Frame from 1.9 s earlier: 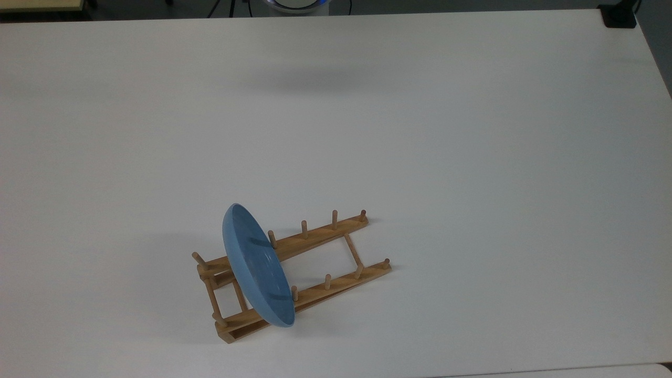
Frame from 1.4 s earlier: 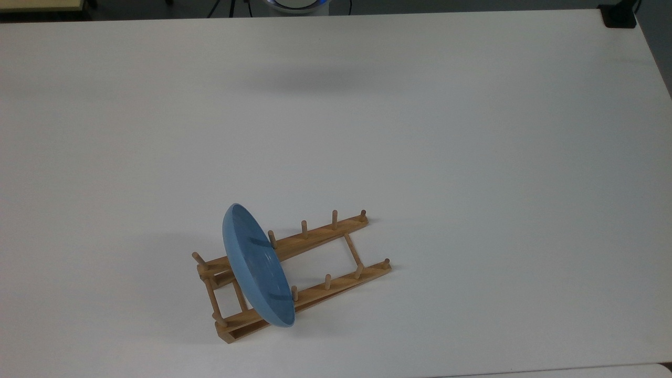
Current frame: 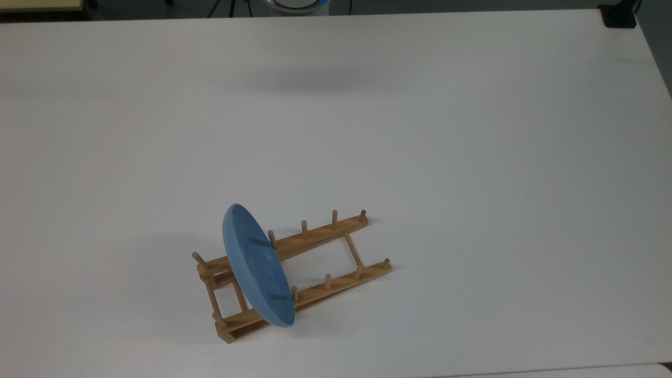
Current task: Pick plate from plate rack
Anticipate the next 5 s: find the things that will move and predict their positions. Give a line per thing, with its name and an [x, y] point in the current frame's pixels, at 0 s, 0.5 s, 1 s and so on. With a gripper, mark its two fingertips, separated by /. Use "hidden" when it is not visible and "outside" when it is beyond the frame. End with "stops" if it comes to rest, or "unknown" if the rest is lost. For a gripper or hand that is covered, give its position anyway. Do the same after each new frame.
gripper: outside/[247, 3] outside/[248, 2] outside/[248, 2] outside [182, 13]/[242, 1] [185, 29]/[245, 17] [186, 83]/[250, 75] [192, 150]/[258, 144] [195, 192]/[261, 189] [218, 214]/[276, 211] [221, 228]/[272, 226]

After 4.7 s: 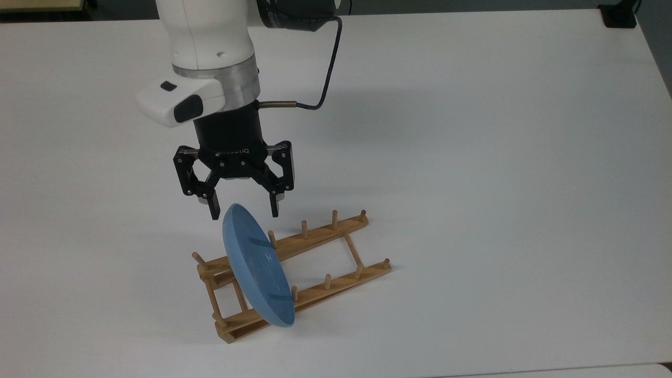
blue plate: [258, 266] [263, 264] [277, 267] [281, 263] [262, 218] [238, 125] [228, 72] [227, 51] [233, 72] [241, 91] [253, 103]
wooden plate rack: [292, 275] [292, 275] [312, 275] [320, 276] stops
gripper: [221, 218]/[275, 216] [224, 231]/[268, 230] [251, 235]/[256, 235] [247, 230]/[252, 230] [226, 185]/[231, 185] [195, 97]/[200, 96] [189, 46]/[193, 45] [189, 36]/[192, 35] [200, 71]/[203, 69] [207, 88]/[210, 87] [222, 100]/[225, 98]

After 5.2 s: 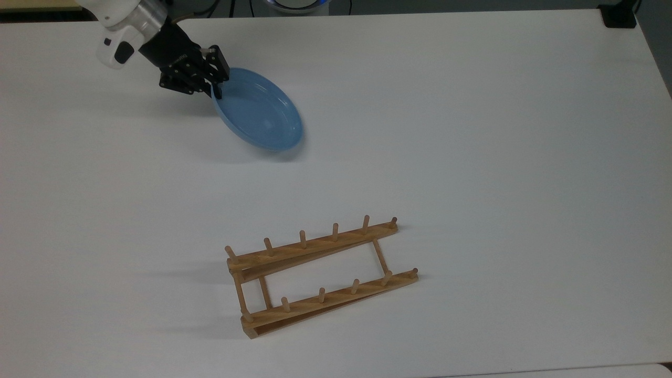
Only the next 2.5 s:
blue plate: [257, 109] [257, 118] [258, 118] [264, 120] stops
gripper: [229, 106]/[231, 105] [228, 117]/[231, 116] [229, 120]/[232, 119] [218, 124]/[237, 116] [183, 94]/[220, 77] [167, 40]/[215, 38]

